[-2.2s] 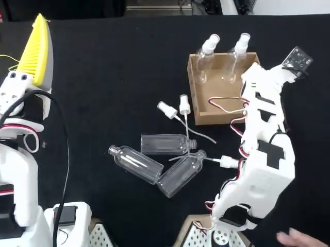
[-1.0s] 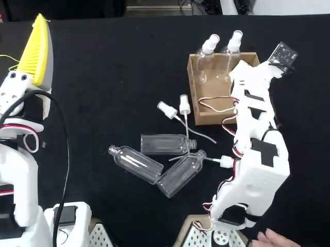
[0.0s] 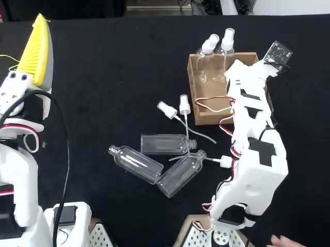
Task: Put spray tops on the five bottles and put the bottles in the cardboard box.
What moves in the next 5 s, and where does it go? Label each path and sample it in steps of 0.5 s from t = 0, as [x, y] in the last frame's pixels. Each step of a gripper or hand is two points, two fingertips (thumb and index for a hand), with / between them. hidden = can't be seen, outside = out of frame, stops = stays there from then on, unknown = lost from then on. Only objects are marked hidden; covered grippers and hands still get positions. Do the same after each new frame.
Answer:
right gripper: [230, 78]/[238, 79] [233, 82]/[241, 83] [230, 84]/[237, 85] [227, 83]/[234, 84] [228, 82]/[235, 83] [219, 77]/[226, 78] [201, 77]/[208, 77] [200, 75]/[206, 75] [200, 75]/[206, 74] [221, 70]/[228, 71] [264, 82]/[272, 83]
human hand: [269, 246]/[281, 236] [261, 246]/[271, 238] [251, 246]/[259, 239] outside outside outside outside outside outside outside outside

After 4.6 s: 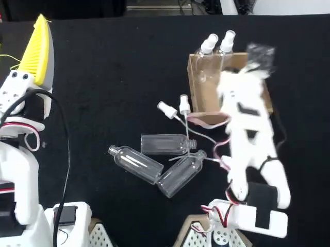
clear plastic bottle: [137, 164] [137, 164] [137, 164] [137, 164] [137, 164] hidden hidden hidden hidden [284, 167] hidden
left gripper: [42, 14]/[0, 25] [43, 14]/[0, 25] [75, 56]/[32, 63] [71, 97]/[36, 105] [48, 121]/[23, 130] [43, 125]/[21, 135] stops
right gripper: [226, 69]/[234, 70] [273, 85]/[282, 86] [247, 86]/[261, 87] [191, 112]/[208, 107] [131, 156]/[147, 140] [121, 167]/[136, 149] [125, 171]/[137, 153] [163, 169]/[176, 155] [223, 163]/[242, 156] [273, 159]/[295, 157] [277, 158]/[299, 157]

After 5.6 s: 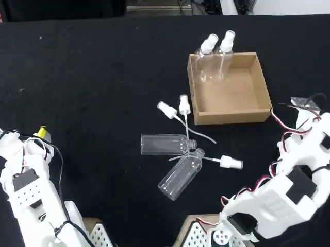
clear plastic bottle: hidden [289, 167] [297, 163] [294, 164] hidden hidden [287, 153] [284, 156] [288, 160] [294, 166] [295, 167]
left gripper: [44, 127]/[22, 136] [44, 127]/[22, 136] [44, 127]/[22, 136] [44, 127]/[22, 136] [44, 127]/[22, 136] [44, 127]/[22, 136] [66, 125]/[43, 132] [108, 123]/[83, 124] [153, 126]/[128, 121] [178, 120]/[154, 115] [180, 109]/[157, 111]
right gripper: [283, 157]/[304, 157] [279, 163]/[301, 163] [285, 158]/[308, 158] [282, 159]/[305, 158] [280, 158]/[302, 157] [278, 156]/[300, 156] [274, 150]/[296, 147] [271, 146]/[294, 146] [278, 149]/[300, 154] [287, 153]/[308, 160] [288, 153]/[309, 161]

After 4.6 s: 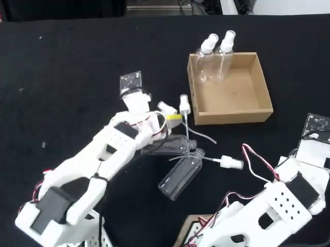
clear plastic bottle: [295, 167] [295, 167] [294, 168] [293, 168] [292, 169] [291, 170] [291, 170] [291, 170] [291, 170] [290, 169] [286, 165]
white spray top with tube: [176, 117] [176, 117] [168, 117] [165, 117] [162, 117] [158, 116] [153, 112] [140, 112] [94, 126] [88, 135] [87, 139]
clear plastic bottle: [167, 145] [167, 145] [167, 145] [167, 145] [167, 145] [167, 145] [165, 148] [164, 151] stops
left gripper: [181, 117]/[157, 113] [180, 107]/[157, 111] [164, 103]/[154, 108] [163, 102]/[153, 107] [162, 101]/[151, 106] [159, 99]/[149, 105] [153, 96]/[143, 102] [140, 97]/[130, 102] [100, 119]/[91, 118] [93, 136]/[85, 130] [95, 151]/[85, 134]
right gripper: [289, 153]/[309, 161] [288, 153]/[309, 161] [286, 155]/[307, 163] [285, 156]/[306, 163] [284, 157]/[305, 164] [283, 158]/[304, 165] [283, 158]/[304, 165] [283, 158]/[304, 165] [283, 158]/[304, 165] [281, 157]/[303, 164] [276, 155]/[298, 161]

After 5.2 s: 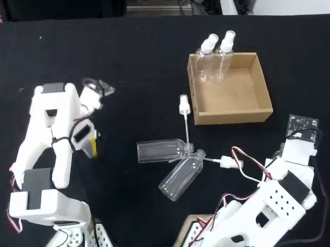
clear plastic bottle: [284, 164] [284, 164] [284, 164] [283, 162] [262, 146] [221, 121] [204, 119] [196, 116] [181, 119] stops
white spray top with tube: [87, 140] [85, 141] [86, 142] [88, 142] [87, 129] [88, 92] [137, 40] [155, 31] [160, 29] [168, 48] [170, 57]
left gripper: [95, 156]/[85, 135] [95, 151]/[86, 135] [94, 149]/[86, 135] [97, 149]/[89, 136] [98, 126]/[88, 119] [104, 76]/[86, 73] [154, 31]/[130, 26] [171, 22]/[147, 16] [175, 19]/[152, 14] [184, 40]/[156, 34] [186, 51]/[158, 43]
right gripper: [273, 154]/[296, 160] [273, 154]/[296, 160] [273, 154]/[296, 160] [272, 152]/[295, 156] [250, 137]/[273, 139] [207, 116]/[232, 114] [189, 114]/[216, 112] [181, 111]/[209, 108] [166, 114]/[193, 111] stops

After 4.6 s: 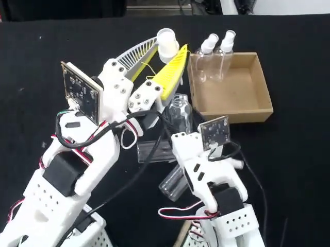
white spray top with tube: [170, 51] [170, 58] [170, 64] [180, 62] [172, 58] [172, 55] [173, 54] [174, 55] [175, 55] [178, 56] [180, 56]
left gripper: [186, 45]/[157, 38] [186, 52]/[158, 44] [187, 60]/[158, 50] [196, 60]/[173, 50] [187, 54]/[162, 45] [188, 50]/[162, 42] [188, 49]/[163, 41] [190, 50]/[166, 42] [191, 51]/[168, 42] [194, 52]/[171, 43] [197, 52]/[174, 43]

